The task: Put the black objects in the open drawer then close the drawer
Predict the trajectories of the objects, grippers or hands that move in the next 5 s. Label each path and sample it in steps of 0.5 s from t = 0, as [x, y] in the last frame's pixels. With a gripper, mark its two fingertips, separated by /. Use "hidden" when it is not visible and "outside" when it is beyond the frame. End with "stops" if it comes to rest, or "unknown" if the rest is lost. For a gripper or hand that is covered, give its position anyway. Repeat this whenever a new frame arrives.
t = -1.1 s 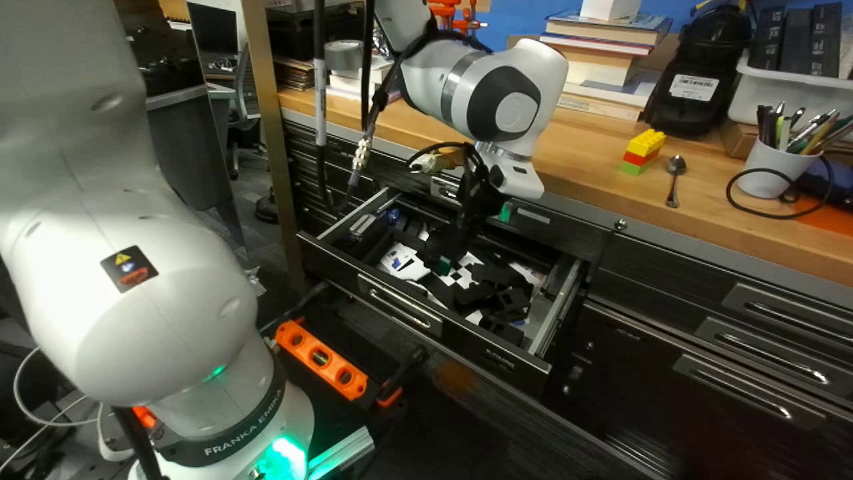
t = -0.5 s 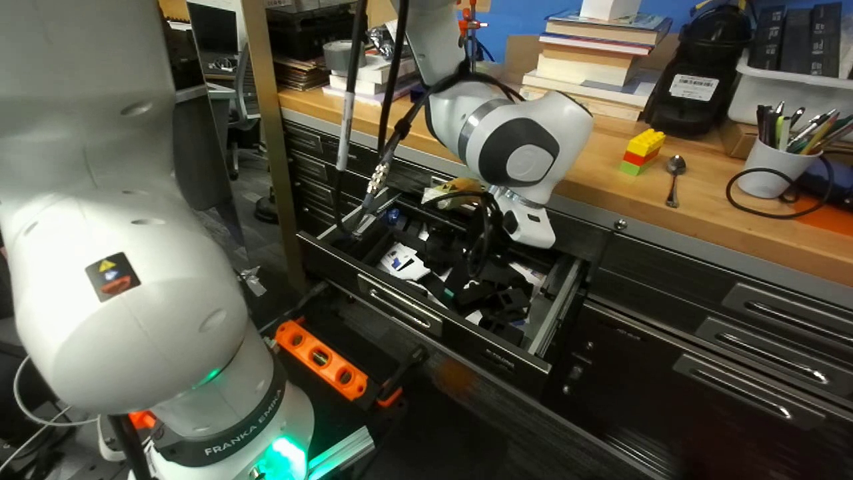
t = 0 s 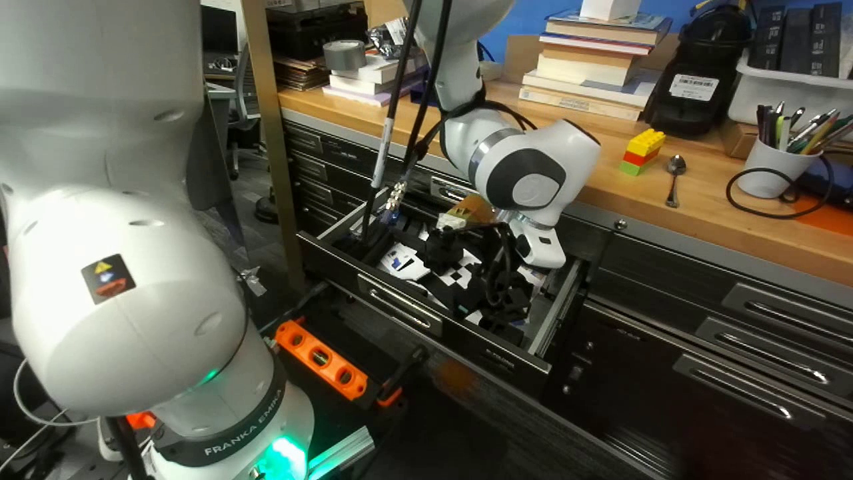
black metal drawer: [443, 280] [443, 280] [443, 280] [443, 280] [443, 280] [451, 271] [464, 255] [470, 248] stops
gripper: [459, 318]/[473, 295] [461, 323]/[475, 300] [459, 317]/[476, 294] [442, 328]/[463, 310] [444, 339]/[464, 319] [464, 323]/[483, 295] [483, 282]/[499, 251] [492, 270]/[504, 235] [463, 289]/[477, 254] [432, 314]/[444, 286] [430, 284]/[435, 265]

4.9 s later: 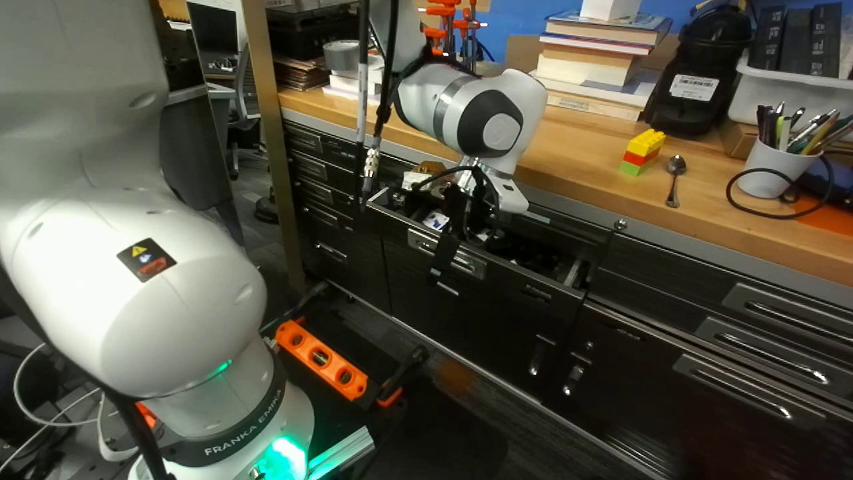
gripper: [431, 285]/[437, 265] [430, 289]/[430, 277] [453, 295]/[450, 280] [458, 286]/[462, 262] [455, 283]/[463, 256] [475, 280]/[477, 250] [489, 261]/[471, 232] [485, 207]/[449, 188] [479, 160]/[429, 150] [470, 133]/[414, 125] [451, 137]/[395, 124]

